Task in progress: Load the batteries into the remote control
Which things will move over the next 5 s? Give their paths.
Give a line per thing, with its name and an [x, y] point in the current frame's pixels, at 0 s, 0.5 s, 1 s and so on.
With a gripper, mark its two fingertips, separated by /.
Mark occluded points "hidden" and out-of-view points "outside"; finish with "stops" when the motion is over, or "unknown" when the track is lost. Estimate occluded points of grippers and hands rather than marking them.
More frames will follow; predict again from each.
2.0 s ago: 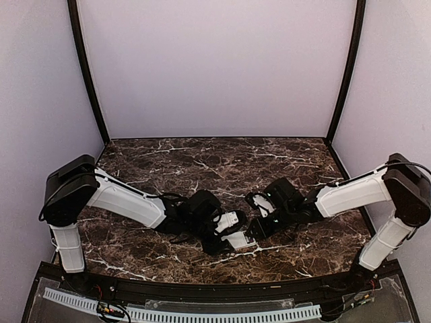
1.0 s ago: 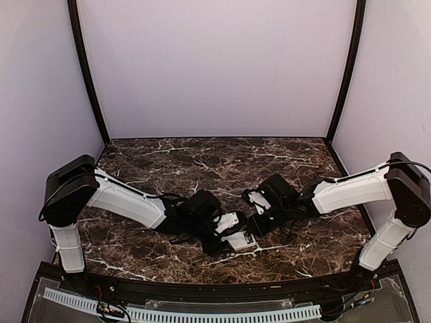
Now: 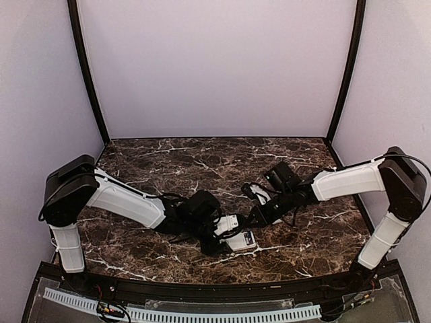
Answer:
robot's left gripper: [226, 238]/[229, 253] [229, 236]/[227, 258] [218, 232]/[216, 260] [218, 267]/[218, 268] [220, 255]/[220, 256] [216, 244]/[217, 244] [216, 233]/[216, 233] [208, 225]/[212, 244] [218, 223]/[220, 242] [226, 229]/[226, 246] [229, 231]/[228, 248]
robot's right gripper: [246, 225]/[248, 224] [252, 230]/[256, 228] [246, 222]/[248, 220] [245, 225]/[245, 225] [248, 231]/[248, 231] [247, 236]/[247, 236] [250, 241]/[250, 241] [254, 236]/[257, 235] [252, 244]/[254, 243] [250, 248]/[251, 248] [250, 248]/[251, 248]

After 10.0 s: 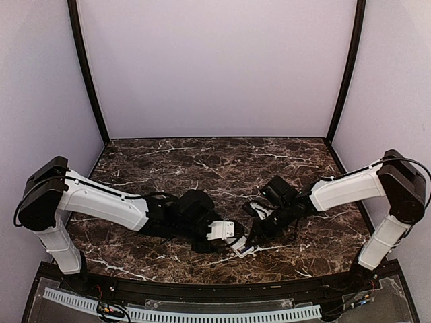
white battery cover: hidden hidden hidden hidden hidden hidden [273, 217] [272, 217] [260, 222] [234, 231] [231, 232]
robot's left gripper: [224, 229]/[224, 249] [220, 230]/[220, 249] [218, 227]/[219, 246] [217, 226]/[218, 245] [217, 225]/[218, 245] [211, 212]/[216, 233] [205, 204]/[214, 224] [204, 200]/[213, 221] [206, 194]/[212, 218] [226, 203]/[220, 233] [232, 218]/[228, 234]
robot's right gripper: [248, 244]/[248, 244] [241, 243]/[241, 243] [239, 248]/[239, 248] [245, 242]/[245, 242] [249, 246]/[249, 246] [255, 213]/[263, 211] [269, 218]/[275, 216] [269, 220]/[269, 220] [255, 219]/[255, 219] [242, 236]/[242, 236] [234, 239]/[234, 239]

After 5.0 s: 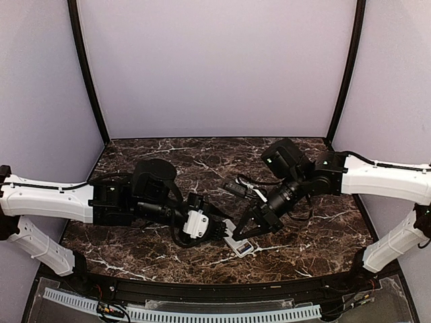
white battery cover: [231, 232] [232, 237] [235, 221] [235, 217] [235, 214] [236, 204] [243, 163] [244, 143] [243, 145] [242, 151] [234, 168]
robot's left gripper: [232, 219]/[228, 234] [229, 234]/[228, 238] [232, 219]/[231, 223] [231, 213]/[232, 216] [230, 214]/[231, 217] [228, 198]/[231, 225] [212, 166]/[218, 181] [228, 149]/[230, 157] [239, 146]/[240, 148] [241, 153]/[241, 153] [233, 174]/[233, 174]
robot's right gripper: [234, 239]/[234, 239] [235, 239]/[235, 239] [254, 218]/[252, 202] [247, 213]/[246, 195] [239, 216]/[239, 212] [243, 209]/[242, 206] [249, 163]/[250, 161] [250, 148]/[251, 147] [250, 150]/[250, 149] [250, 166]/[253, 148] [257, 190]/[263, 145]

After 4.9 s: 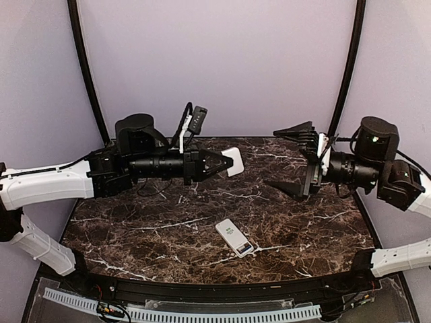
white battery cover: [233, 161] [237, 189] [240, 193] [243, 194] [244, 194] [244, 193] [252, 204] [261, 211] [268, 209] [266, 211] [261, 214]
robot's left gripper: [232, 162]/[232, 162] [236, 193]/[237, 193] [239, 194]/[240, 194] [241, 195]/[241, 195] [242, 192]/[242, 192] [241, 192]/[243, 193] [223, 176]/[232, 188] [227, 197]/[227, 225] [239, 220]/[225, 246] [236, 225]/[223, 246] [227, 227]/[220, 241]
robot's right gripper: [263, 181]/[272, 135] [247, 204]/[247, 160] [240, 213]/[239, 178] [239, 211]/[240, 179] [239, 208]/[239, 181] [240, 206]/[240, 182] [243, 206]/[246, 185] [258, 220]/[263, 204] [263, 216]/[270, 202] [261, 218]/[267, 204] [256, 222]/[261, 208]

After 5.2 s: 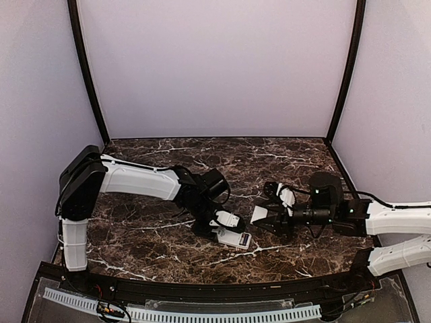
white remote control: [230, 237] [221, 236] [212, 235] [204, 235] stops
white battery cover: [259, 215] [250, 220] [242, 226] [233, 232] [228, 233] [225, 233] [223, 234] stops
robot's left gripper: [219, 227]/[214, 241] [195, 225]/[190, 241] [190, 211]/[187, 235] [169, 211]/[188, 223] [167, 221]/[188, 224] [172, 226]/[192, 228] stops
robot's right gripper: [254, 222]/[259, 207] [247, 228]/[250, 213] [239, 231]/[241, 216] [230, 238]/[231, 225] [225, 239]/[226, 226] [222, 241]/[223, 227] [220, 241]/[221, 228] [219, 241]/[220, 228] [219, 244]/[220, 230] stops

